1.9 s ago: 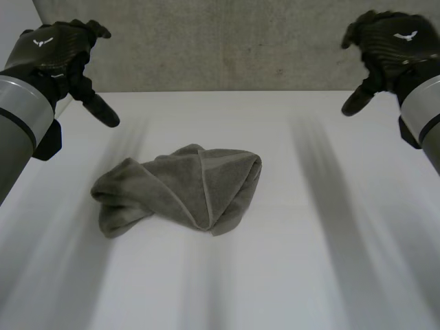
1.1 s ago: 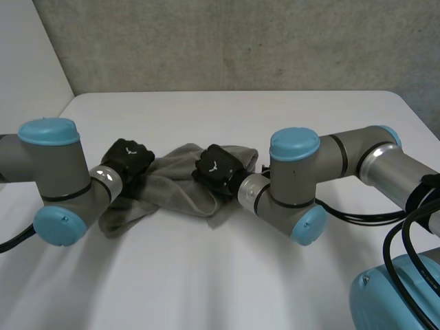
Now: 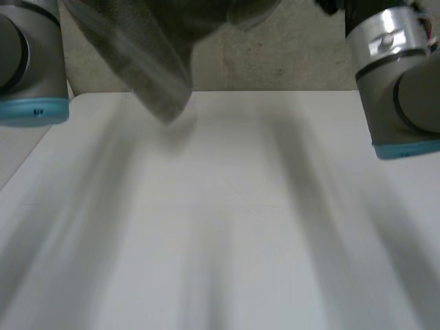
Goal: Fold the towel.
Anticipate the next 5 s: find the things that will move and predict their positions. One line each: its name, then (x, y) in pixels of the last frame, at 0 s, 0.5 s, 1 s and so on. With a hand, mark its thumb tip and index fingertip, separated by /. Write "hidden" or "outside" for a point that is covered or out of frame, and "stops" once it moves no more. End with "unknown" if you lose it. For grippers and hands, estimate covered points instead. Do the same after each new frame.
gray towel: (168, 24) (210, 171) (221, 199) (223, 200) (223, 199) (222, 195) (221, 193) (221, 193) (221, 194) (224, 190) (229, 184)
left robot hand: outside (137, 216)/(149, 184) (126, 239)/(147, 188) (119, 251)/(144, 188) (116, 257)/(141, 191) (119, 252)/(139, 199) (121, 248)/(136, 207) (117, 249)/(131, 210) (114, 250)/(126, 213) (108, 234)/(120, 204) (102, 207)/(113, 188)
right robot hand: (330, 10)/(318, 0) (296, 209)/(272, 185) (329, 197)/(296, 153) (352, 231)/(319, 184) (366, 247)/(336, 203) (366, 237)/(345, 206) (365, 229)/(353, 208) (366, 229)/(354, 208) (367, 228)/(356, 208) (374, 219)/(362, 198) (385, 203)/(373, 182)

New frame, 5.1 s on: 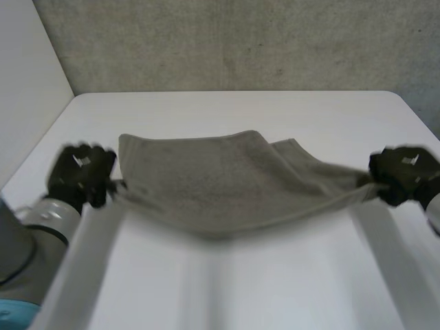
gray towel: (230, 183) (232, 140) (239, 127) (237, 144) (235, 161) (233, 174) (231, 171) (230, 169) (230, 169) (237, 169) (258, 171)
left robot hand: (100, 202)/(111, 184) (54, 94)/(64, 66) (94, 57)/(99, 39) (83, 109)/(91, 91) (73, 161)/(83, 143) (74, 197)/(85, 177) (116, 168)/(123, 140) (116, 154)/(119, 106) (110, 182)/(116, 128) (112, 197)/(122, 156) (109, 190)/(118, 157)
right robot hand: (387, 199)/(375, 179) (419, 70)/(410, 43) (377, 48)/(366, 26) (393, 97)/(377, 75) (409, 146)/(388, 123) (414, 181)/(391, 156) (374, 160)/(357, 127) (365, 152)/(350, 111) (365, 183)/(351, 141) (370, 194)/(358, 160) (379, 179)/(371, 157)

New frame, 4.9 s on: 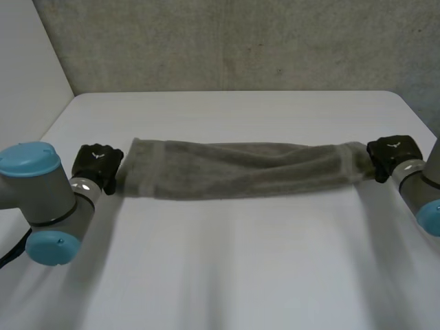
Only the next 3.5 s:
gray towel: (246, 169) (307, 181) (276, 183) (265, 183) (252, 180) (235, 176) (241, 179) (241, 179)
left robot hand: (110, 192)/(120, 162) (103, 185)/(111, 137) (113, 178)/(121, 125) (159, 171)/(173, 116) (165, 162)/(178, 103) (158, 152)/(168, 89) (201, 190)/(212, 132) (168, 158)/(172, 94)
right robot hand: (379, 179)/(371, 157) outside (225, 186)/(208, 165) (311, 196)/(293, 173) (281, 194)/(264, 170) (217, 189)/(199, 164) (268, 207)/(248, 168) (223, 230)/(188, 192)

